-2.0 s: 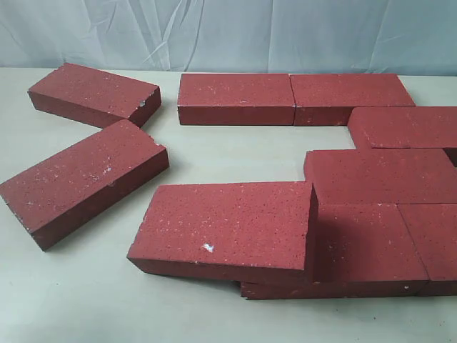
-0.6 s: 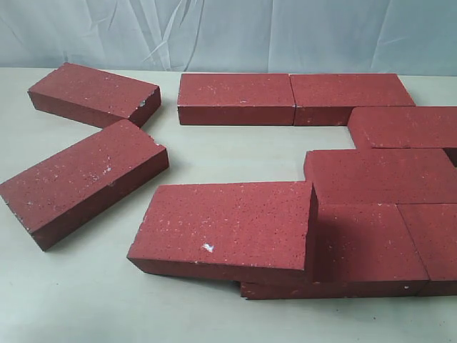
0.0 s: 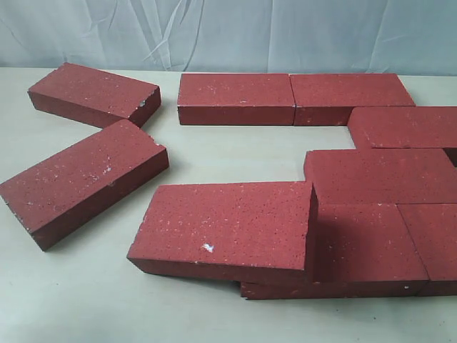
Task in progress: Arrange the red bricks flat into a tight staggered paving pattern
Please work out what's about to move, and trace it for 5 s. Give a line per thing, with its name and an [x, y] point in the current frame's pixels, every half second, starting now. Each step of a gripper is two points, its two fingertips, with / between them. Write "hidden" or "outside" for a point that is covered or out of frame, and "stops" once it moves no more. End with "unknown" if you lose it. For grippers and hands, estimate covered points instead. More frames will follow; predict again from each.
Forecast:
red brick with white chip: [225, 231] [225, 231] [225, 231] [225, 231] [225, 231] [225, 231] [225, 231] [219, 230] [199, 229] [178, 228] [174, 228]
robot's right gripper: outside outside outside outside outside outside [359, 201]/[359, 201] [297, 208]/[297, 208] [240, 206]/[240, 206] [213, 175]/[213, 175] [243, 180]/[243, 180]

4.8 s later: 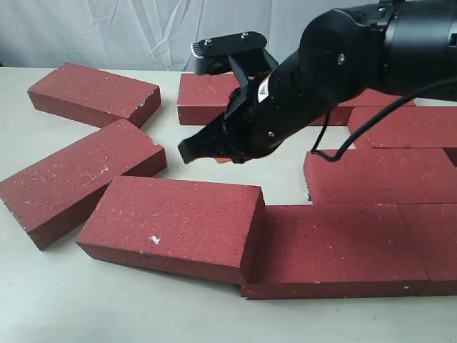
red brick with white chip: [174, 228] [174, 228] [152, 224] [144, 227] stops
red brick with white speckles: [81, 182] [81, 182] [69, 177] [61, 173] stops
robot's right gripper: [214, 156]/[214, 156] [263, 200]/[263, 200] [232, 203]/[232, 203] [221, 195]/[221, 195] [221, 186]/[221, 186] [223, 191]/[223, 191] stops

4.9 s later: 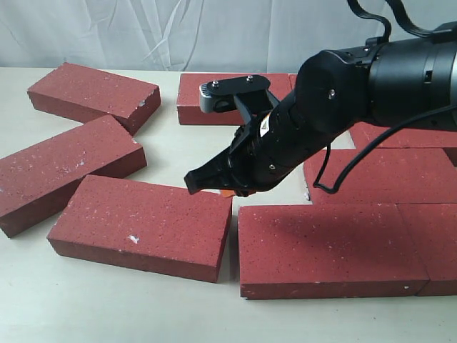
red brick with white chip: [144, 227] [144, 227] [144, 227] [144, 227] [141, 226] [132, 217] [124, 222] stops
red brick with white speckles: [61, 173] [61, 173] [61, 173] [61, 173] [59, 172] [54, 162] [52, 158] stops
robot's left gripper: outside outside outside outside [26, 231]/[26, 231] [38, 223]/[38, 223] [43, 220]/[43, 220] [19, 262]/[20, 262] [23, 260]/[23, 259] [41, 254]/[42, 254] [34, 257]/[34, 257]
robot's right gripper: [221, 191]/[221, 191] [218, 192]/[218, 192] [216, 190]/[216, 190] [202, 203]/[202, 203] [182, 262]/[182, 262] [176, 252]/[176, 252] [205, 211]/[205, 211] [205, 199]/[205, 199] stops

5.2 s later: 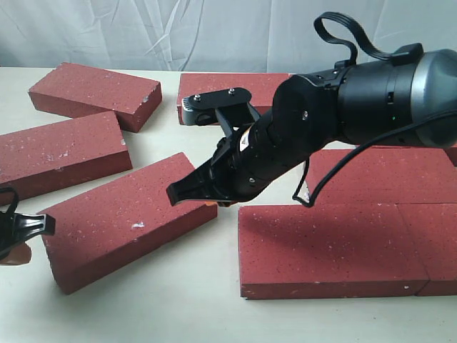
red brick with white chip: [124, 222] [124, 222] [132, 218] [152, 207] [178, 193] [194, 185] [208, 178] [221, 171] [225, 167] [222, 161] [222, 161]
robot's left gripper: [27, 258]/[27, 258] [27, 250]/[27, 250] [44, 268]/[44, 268] [86, 253]/[86, 253] [117, 228]/[118, 228] [134, 224]/[135, 224] [161, 207]/[161, 207] [157, 203]/[157, 203] [159, 183]/[159, 183] [159, 183]/[159, 183] [163, 200]/[163, 200]
robot's right gripper: [204, 199]/[204, 199] [204, 199]/[204, 199] [203, 196]/[203, 196] [202, 193]/[202, 193] [205, 202]/[205, 202] [220, 210]/[220, 210] [251, 181]/[251, 181] [278, 192]/[278, 192] [266, 180]/[266, 180] [276, 167]/[276, 167] [285, 120]/[285, 120]

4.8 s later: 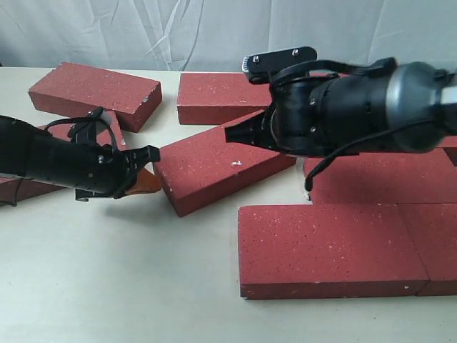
red brick with white chip: [222, 161] [222, 161] [222, 161] [222, 161] [222, 161] [239, 154] [242, 141] [237, 137] stops
robot's left gripper: [161, 187]/[162, 187] [167, 213]/[167, 213] [169, 219]/[170, 219] [132, 187]/[133, 187] [148, 189]/[148, 189] [172, 182]/[173, 182] [189, 154]/[189, 154] [148, 121]/[148, 121] [123, 124]/[124, 124] [134, 113]/[134, 113] [158, 139]/[158, 139]
robot's right gripper: [283, 136]/[283, 136] [297, 136]/[297, 136] [291, 157]/[291, 157] [291, 156]/[291, 156] [290, 153]/[290, 153] [286, 141]/[286, 141] [285, 140]/[285, 140] [285, 140]/[285, 140] [284, 144]/[284, 144] [324, 130]/[324, 130] [335, 149]/[335, 149]

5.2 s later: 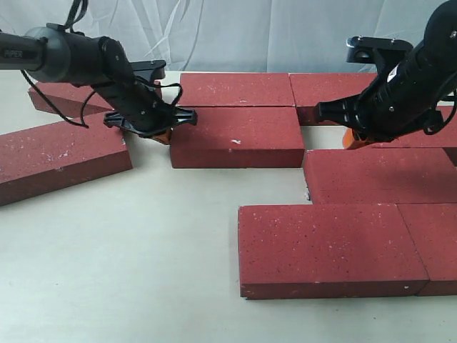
red brick with white chip: [238, 137] [259, 137] [281, 137] [297, 137] [300, 137] stops
robot's left gripper: [173, 141]/[173, 141] [200, 143]/[200, 143] [214, 146]/[214, 146] [237, 147]/[237, 147] [222, 144]/[223, 144] [207, 115]/[207, 115] [161, 97]/[162, 97] [88, 97]/[88, 97] [69, 123]/[69, 123] [74, 135]/[74, 135] [73, 141]/[73, 141]

